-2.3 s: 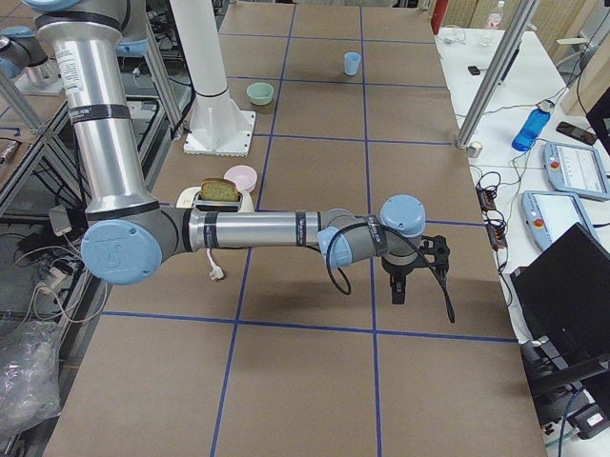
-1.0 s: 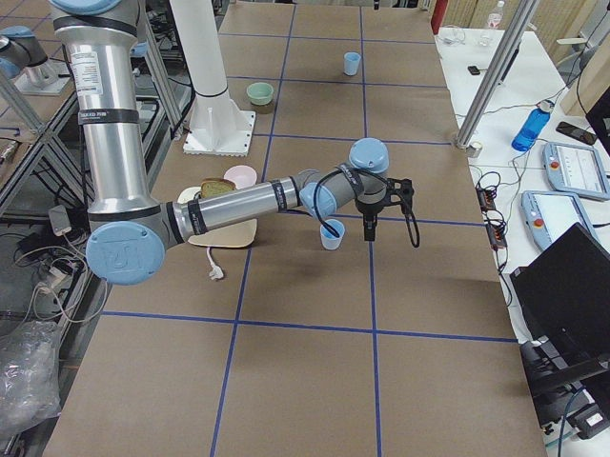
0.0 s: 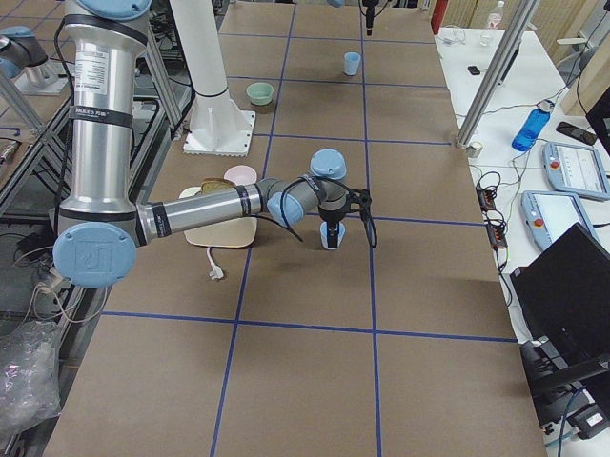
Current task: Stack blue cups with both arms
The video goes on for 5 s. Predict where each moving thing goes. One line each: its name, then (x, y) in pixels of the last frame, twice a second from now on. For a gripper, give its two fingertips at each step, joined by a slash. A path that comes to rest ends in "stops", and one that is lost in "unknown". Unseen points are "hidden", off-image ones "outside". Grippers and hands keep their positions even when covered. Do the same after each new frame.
light blue cup: (332, 234) (332, 234) (332, 234) (332, 234) (332, 234) (332, 234) (332, 234) (333, 233) (336, 230) (339, 227) (346, 213)
robot's left gripper: (368, 29)/(366, 37) (366, 31)/(365, 38) (366, 32)/(364, 39) (361, 37)/(360, 44) (354, 46)/(352, 53) (351, 50)/(349, 58) (350, 52)/(348, 60) (350, 53)/(349, 61) (350, 58)/(349, 61) (349, 59)/(349, 60) (352, 56)/(352, 56)
robot's right gripper: (335, 222)/(334, 246) (336, 228)/(336, 252) (337, 230)/(337, 254) (336, 229)/(336, 253) (336, 229)/(336, 253) (336, 229)/(336, 253) (334, 230)/(335, 254) (333, 232)/(333, 255) (335, 244)/(335, 248) (335, 245)/(335, 246) (347, 219)/(347, 220)

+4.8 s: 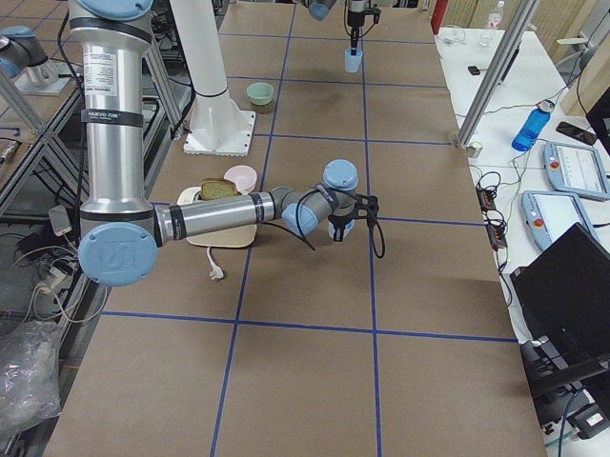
light blue cup: (340, 226) (355, 196) (369, 167) (379, 145) (379, 145) (379, 145) (378, 141) (376, 127) (363, 119) (350, 110) (342, 107)
light blue cup: (353, 61) (344, 86) (336, 110) (330, 129) stops
robot's left gripper: (351, 56)/(351, 57) (345, 69)/(345, 69) (329, 107)/(329, 108) (329, 124)/(329, 124) (333, 125)/(333, 125) (333, 123)/(333, 124) (334, 118)/(334, 122) (345, 81)/(345, 89) (366, 36)/(363, 44) (373, 11)/(368, 19) (372, 9)/(368, 16)
robot's right gripper: (339, 234)/(339, 235) (356, 201)/(356, 202) (376, 163)/(375, 164) (378, 149)/(378, 150) (378, 150)/(378, 151) (378, 151)/(378, 151) (377, 149)/(377, 150) (375, 131)/(375, 132) (359, 118)/(359, 118) (344, 111)/(344, 112) (339, 109)/(339, 110)

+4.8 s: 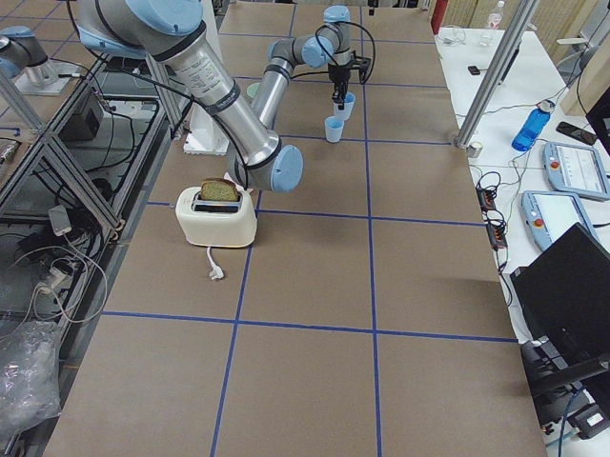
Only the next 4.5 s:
light blue cup: (343, 106) (341, 109) (338, 115) (335, 121) (333, 126) stops
robot's left gripper: (372, 9)/(368, 16) (372, 9)/(368, 16) (372, 9)/(367, 16) (371, 9)/(367, 17) (371, 10)/(367, 17) (371, 10)/(367, 17) (372, 3)/(368, 10) outside outside outside
robot's right gripper: (341, 109)/(340, 110) (339, 112)/(339, 113) (337, 114)/(337, 115) (336, 116)/(336, 116) (341, 116)/(339, 123) (348, 104)/(345, 120) (390, 135)/(389, 155) (405, 211)/(409, 238) (387, 247)/(391, 276) (381, 255)/(384, 285)

